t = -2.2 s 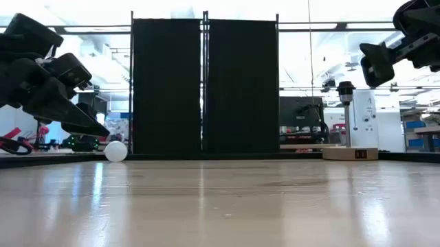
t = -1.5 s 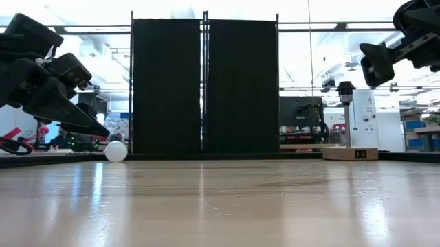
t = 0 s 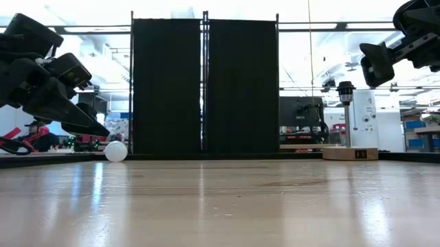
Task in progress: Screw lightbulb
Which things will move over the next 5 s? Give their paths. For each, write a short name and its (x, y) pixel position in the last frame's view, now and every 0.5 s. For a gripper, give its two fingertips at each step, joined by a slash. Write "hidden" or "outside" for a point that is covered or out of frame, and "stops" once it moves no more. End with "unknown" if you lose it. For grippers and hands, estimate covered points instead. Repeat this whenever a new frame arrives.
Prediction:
robot's left gripper: (112, 128)/(97, 119) (112, 128)/(97, 119) (112, 128)/(97, 119) (111, 127)/(95, 118) (117, 124)/(103, 118) (120, 123)/(110, 118) (137, 77)/(130, 64) (132, 13)/outside (146, 42)/(138, 19) (150, 26)/outside (151, 40)/(147, 15)
robot's right gripper: (404, 19)/(361, 48) (345, 21)/(335, 49) (316, 4)/(316, 31) outside/(283, 23) outside/(259, 18) outside (293, 2)/(299, 19) (325, 42)/(348, 42) (330, 61)/(355, 60) (329, 75)/(355, 74) (334, 85)/(363, 82)

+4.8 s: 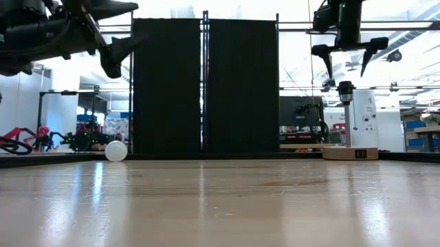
lamp with wooden base: (349, 126) (349, 126) (349, 126) (349, 126) (346, 125) (328, 121) (310, 118) (293, 113) (280, 105) (290, 114) (289, 115)
robot's left gripper: (151, 33)/(143, 6) (152, 43)/(148, 19) (152, 43)/(148, 18) (152, 43)/(148, 18) (153, 34)/(149, 9) (154, 33)/(150, 8) (154, 34)/(150, 9) (157, 39)/(154, 16) (161, 41)/(158, 18) (176, 39)/(175, 21) (161, 54)/(175, 41)
robot's right gripper: (332, 79)/(361, 77) (329, 91)/(357, 89) (333, 95)/(358, 91) (338, 94)/(358, 90) (334, 91)/(354, 88) (314, 72)/(334, 71) (301, 69)/(322, 71) (288, 66)/(311, 69) (282, 61)/(306, 65) (278, 59)/(307, 66) (271, 10)/(297, 26)

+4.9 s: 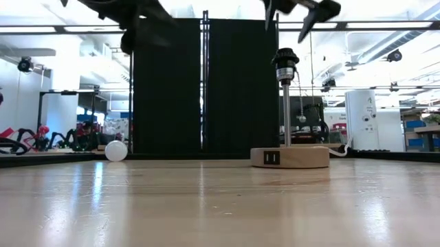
white light bulb: (116, 151) (116, 151) (116, 151) (116, 151) (116, 151) (118, 151) (124, 151) (125, 151) (127, 150) (141, 132) (172, 92)
robot's left gripper: (171, 45)/(181, 29) (134, 81)/(154, 78) (124, 110)/(145, 112) (115, 119)/(138, 122) (107, 132)/(131, 134) (110, 147)/(134, 147) (118, 150)/(141, 149) (119, 154)/(141, 152) (123, 153)/(142, 151) (136, 141)/(153, 138) (194, 107)/(209, 97)
robot's right gripper: (270, 20)/(298, 34) outside/(306, 15) outside/(327, 1) (309, 6)/(330, 22) (301, 20)/(325, 36) (301, 20)/(326, 36) (300, 20)/(326, 36) (300, 20)/(326, 36) (300, 20)/(326, 36) (304, 14)/(328, 31) outside/(329, 17)

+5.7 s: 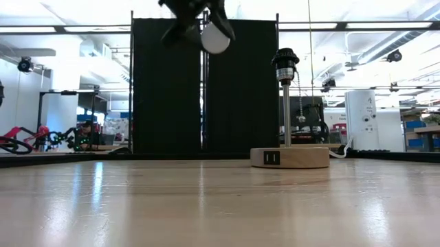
white light bulb: (214, 36) (215, 21) (216, 7) (219, 1) (216, 0) (216, 0) (217, 0) hidden hidden hidden hidden
robot's left gripper: (217, 40)/(233, 27) (213, 12)/outside (196, 3)/outside outside outside outside outside outside outside outside outside
robot's right gripper: outside outside outside (227, 7)/outside (224, 12)/(219, 5) (223, 11)/(220, 7) (223, 11)/(221, 7) (236, 4)/(236, 5) outside outside outside/(297, 4)

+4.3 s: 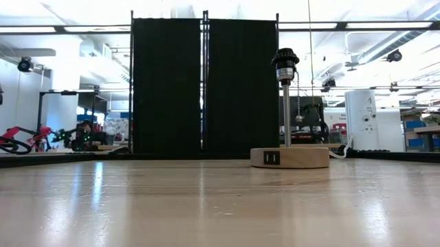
white light bulb: hidden hidden (287, 1) (286, 3) (284, 6) (283, 9) (282, 17) (281, 22) stops
robot's left gripper: outside outside outside outside outside (258, 12)/outside (261, 23)/(269, 4) (273, 29)/(282, 11) (274, 22)/(284, 5) (275, 15)/outside (275, 15)/outside
robot's right gripper: outside outside (294, 4)/(296, 11) (297, 3)/(298, 8) (289, 7)/(287, 13) (284, 25)/(282, 30) (281, 33)/(280, 37) (280, 40)/(279, 44) (278, 44)/(277, 48) (280, 39)/(277, 44) (279, 40)/(277, 45)

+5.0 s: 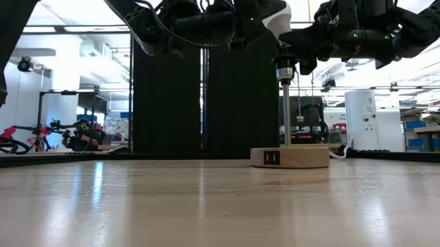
white light bulb: (279, 23) (279, 23) (279, 23) (279, 23) (279, 23) (280, 23) (280, 23) (282, 24) (283, 26) (282, 32) (283, 32)
robot's left gripper: (275, 15)/outside (277, 19)/outside (283, 16)/outside (281, 16)/outside (282, 12)/outside (282, 12)/outside (283, 11)/outside (290, 14)/(298, 0) (289, 17)/(297, 4) (287, 22)/(295, 9) (285, 25)/(295, 13)
robot's right gripper: (279, 40)/(277, 45) (279, 41)/(277, 46) (279, 41)/(277, 46) (279, 41)/(277, 46) (279, 41)/(277, 46) (280, 40)/(277, 47) (292, 35)/(283, 52) (300, 39)/(291, 56) stops

